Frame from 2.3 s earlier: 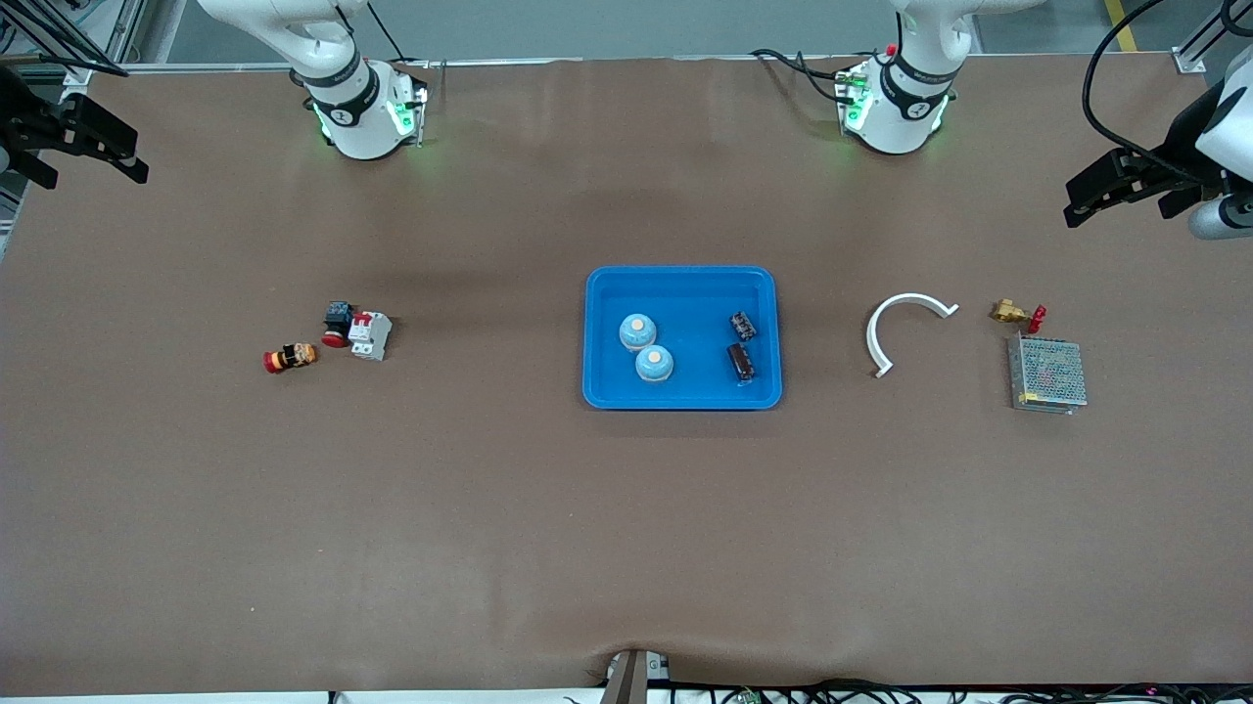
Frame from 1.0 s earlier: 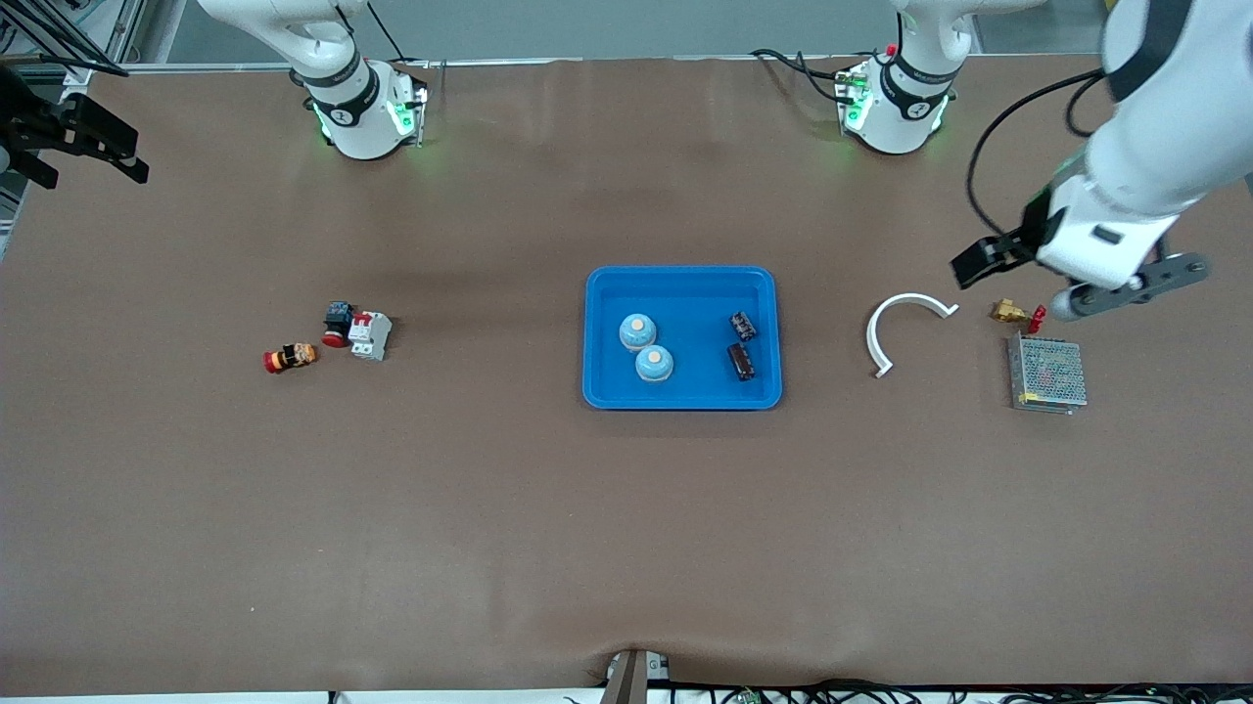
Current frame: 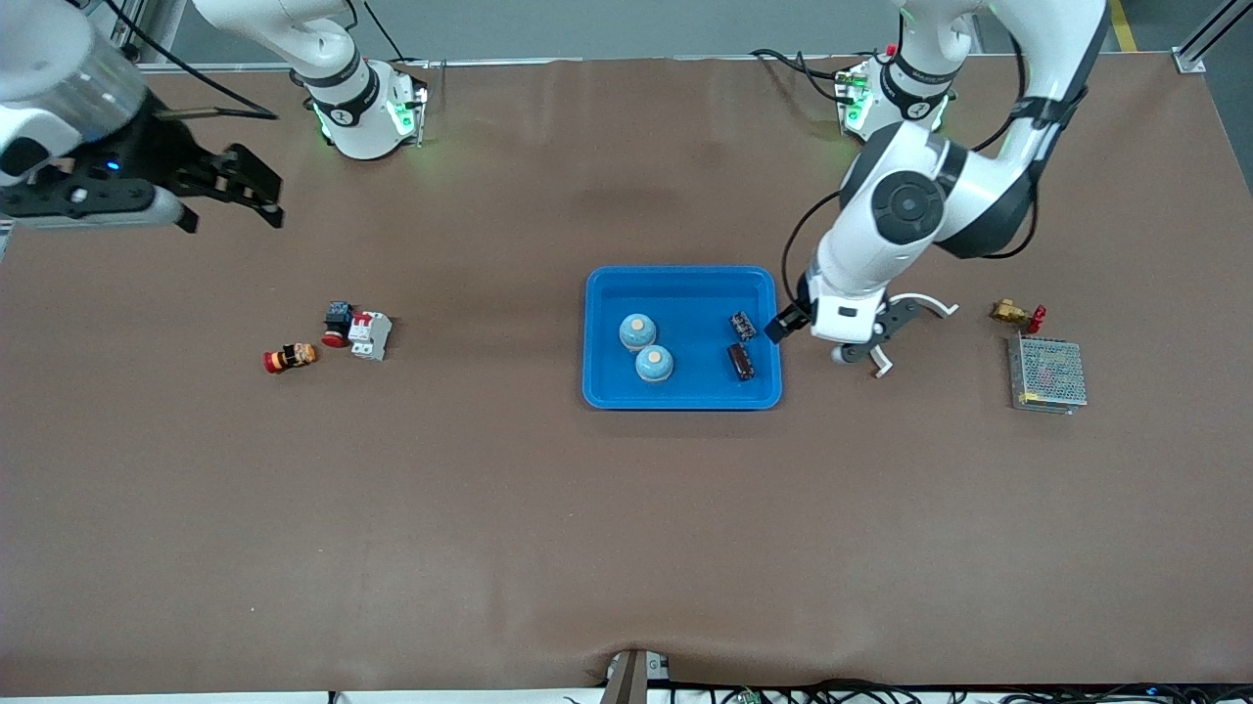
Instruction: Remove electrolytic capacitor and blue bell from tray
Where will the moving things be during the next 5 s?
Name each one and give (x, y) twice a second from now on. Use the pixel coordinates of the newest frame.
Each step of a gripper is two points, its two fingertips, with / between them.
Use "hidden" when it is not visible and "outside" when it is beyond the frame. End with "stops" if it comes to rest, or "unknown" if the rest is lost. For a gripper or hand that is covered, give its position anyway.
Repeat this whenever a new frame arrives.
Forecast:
short black capacitor: (744, 325) (744, 325) (744, 325) hidden hidden hidden hidden (785, 332) (873, 357) (952, 370) hidden
robot's left gripper: (777, 334)/(815, 305) (738, 325)/(770, 302) (733, 325)/(762, 306) (729, 326)/(755, 308) (731, 326)/(747, 316) (731, 328)/(745, 318) (739, 326)/(754, 316) (789, 335)/(806, 326) (878, 361)/(895, 352) (942, 370)/(958, 361) (968, 367)/(984, 360)
robot's right gripper: (202, 227)/(281, 222) (322, 260)/(397, 258) (406, 291)/(476, 290) (496, 309)/(561, 308) (550, 308)/(611, 301) (569, 323)/(628, 309) (571, 325)/(629, 310) (582, 333)/(639, 317) (597, 324)/(651, 307) (605, 327)/(655, 309) (616, 325)/(663, 307)

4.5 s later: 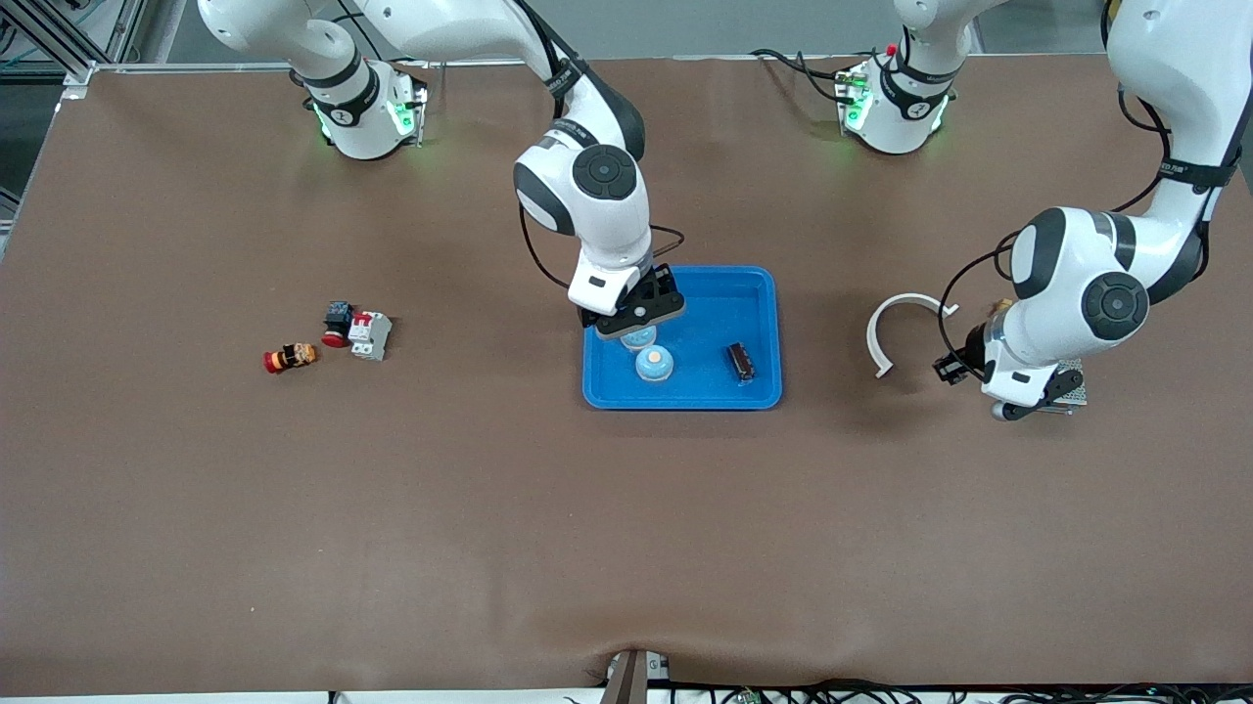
robot's left gripper: (940, 369)/(956, 360) (969, 368)/(985, 360) (954, 371)/(986, 355) (935, 387)/(982, 368) (886, 397)/(938, 383) (797, 394)/(843, 380) (742, 385)/(778, 369) (728, 375)/(758, 361) (727, 370)/(753, 357) (731, 368)/(747, 360) (737, 375)/(753, 366)

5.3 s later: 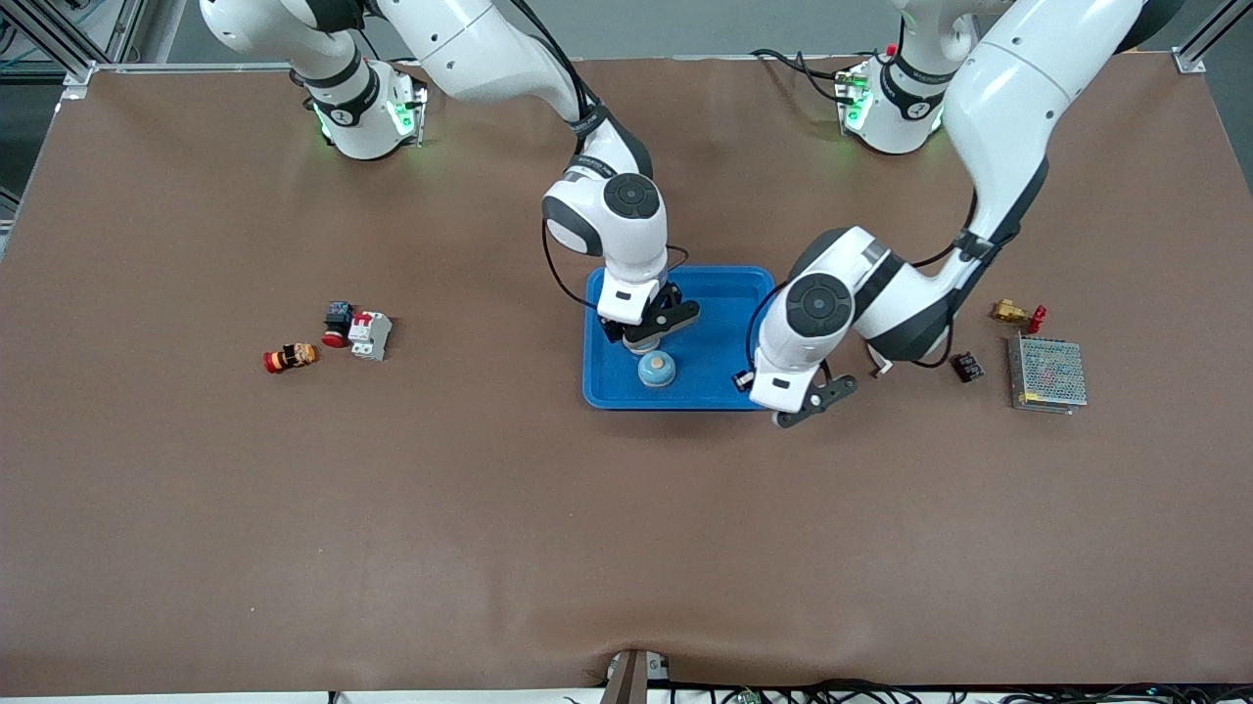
light blue bell: (640, 336) (632, 327) hidden hidden hidden (394, 420) (397, 437) (399, 445) (399, 446) (399, 446) hidden
long dark brown capacitor: (748, 379) (839, 399) (905, 397) (912, 389) (918, 380) (924, 372) stops
robot's left gripper: (756, 381)/(772, 372) (843, 397)/(860, 388) (906, 392)/(924, 385) (927, 377)/(945, 371) (920, 375)/(938, 369) (917, 376)/(939, 368) (915, 391)/(965, 373) (942, 410)/(995, 389) (981, 417)/(1041, 392) (1003, 413)/(1069, 388) (1026, 375)/(1099, 351)
robot's right gripper: (626, 343)/(657, 329) (616, 332)/(648, 318) (563, 348)/(595, 330) (492, 378)/(524, 355) (420, 411)/(450, 384) (374, 436)/(402, 407) (379, 451)/(406, 424) (386, 459)/(412, 432) (375, 467)/(412, 428) (362, 466)/(402, 423) (412, 440)/(456, 400)

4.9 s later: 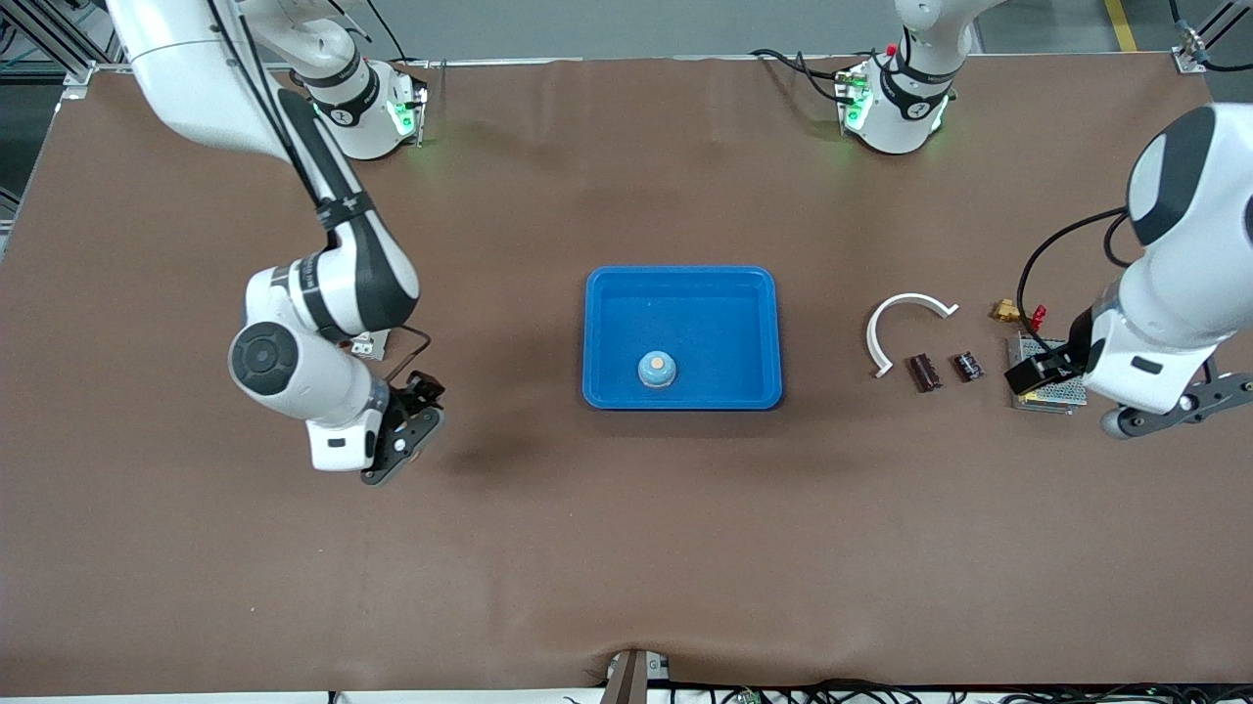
robot's left gripper: (1021, 387)/(1092, 363) (1038, 333)/(1115, 314) (1075, 278)/(1156, 264) (1072, 252)/(1150, 240) (1058, 241)/(1139, 231) stops
robot's right gripper: (394, 449)/(437, 407) (495, 396)/(543, 365) (554, 356)/(608, 336) (595, 343)/(650, 336) (609, 358)/(664, 354) (611, 373)/(664, 370) (617, 377)/(669, 374) (629, 379)/(680, 374) stops

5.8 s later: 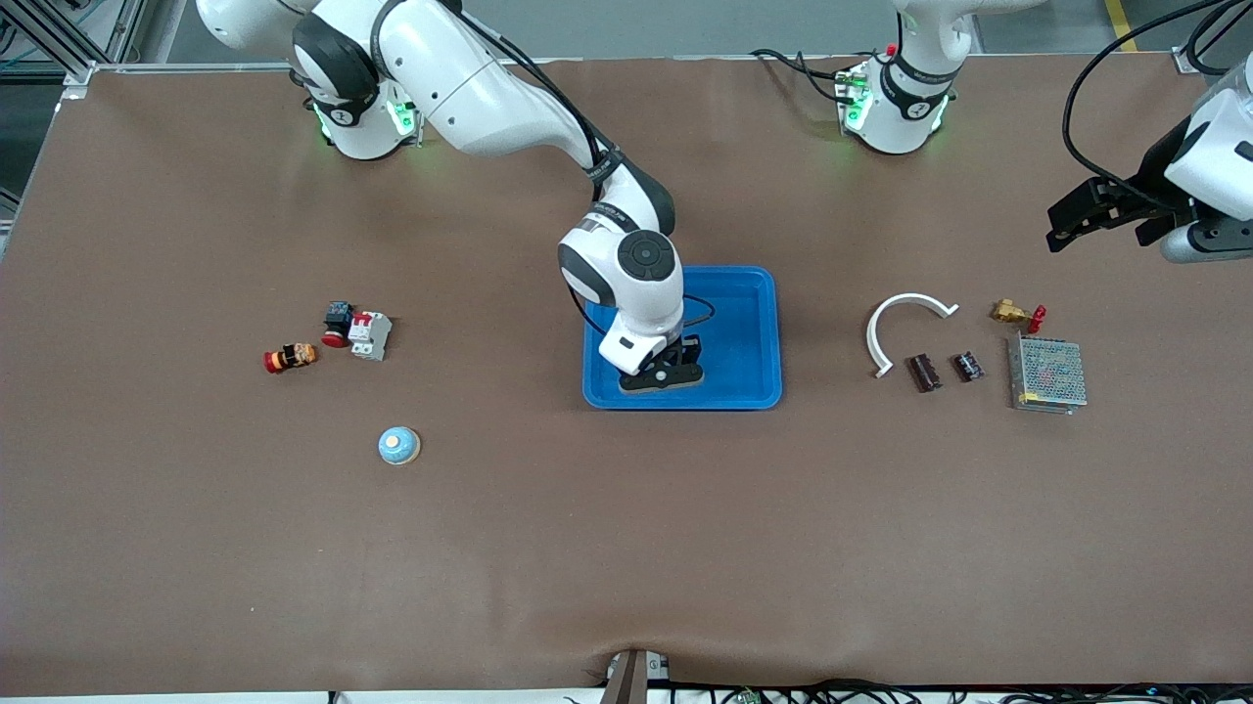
light blue bell: hidden hidden (560, 413) (478, 445) (388, 466) (342, 470) (310, 474) (318, 478) (326, 482) stops
robot's right gripper: (641, 376)/(675, 371) (632, 365)/(667, 360) (547, 407)/(584, 395) (452, 451)/(489, 431) (362, 477)/(395, 452) (324, 484)/(354, 456) (282, 490)/(311, 461) (301, 495)/(329, 467) (311, 498)/(338, 471) (303, 508)/(343, 469) (302, 509)/(344, 469)

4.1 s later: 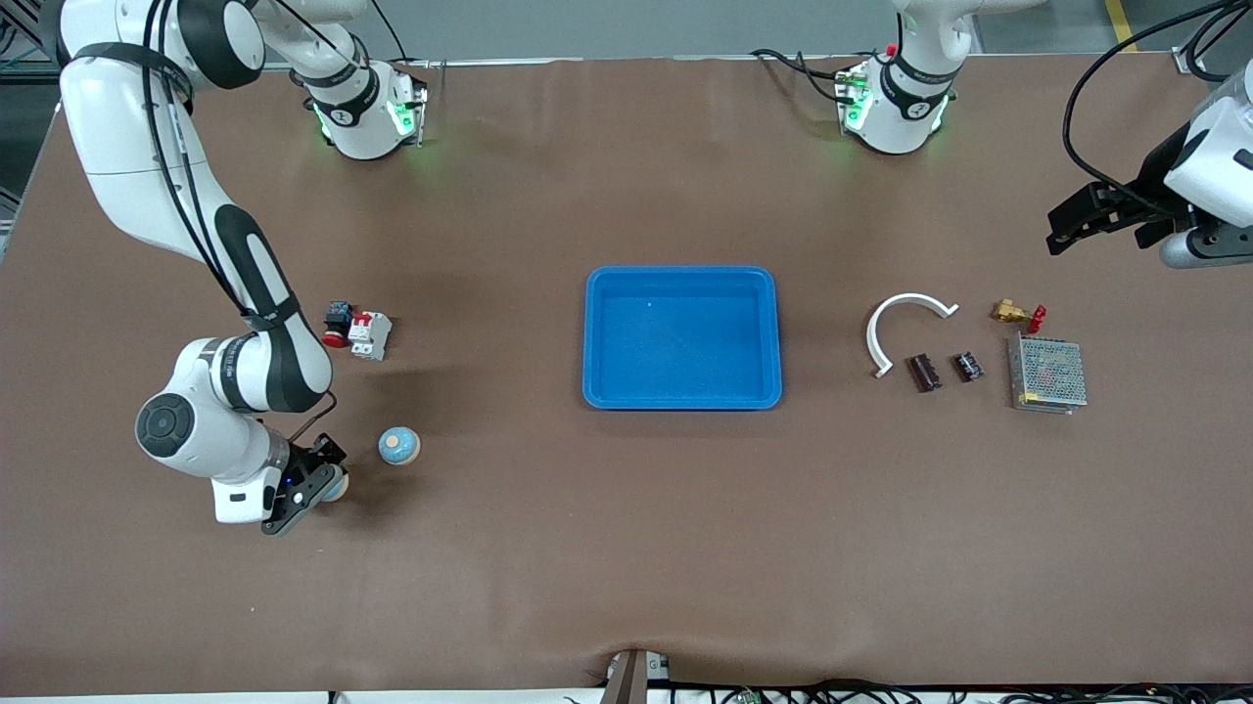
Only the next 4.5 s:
robot's right gripper: (312, 499)/(339, 472) (303, 508)/(344, 469) (300, 507)/(343, 467) (282, 471)/(334, 436) (203, 390)/(272, 362) (111, 330)/(192, 313) (57, 289)/(140, 278) (74, 286)/(154, 276) stops

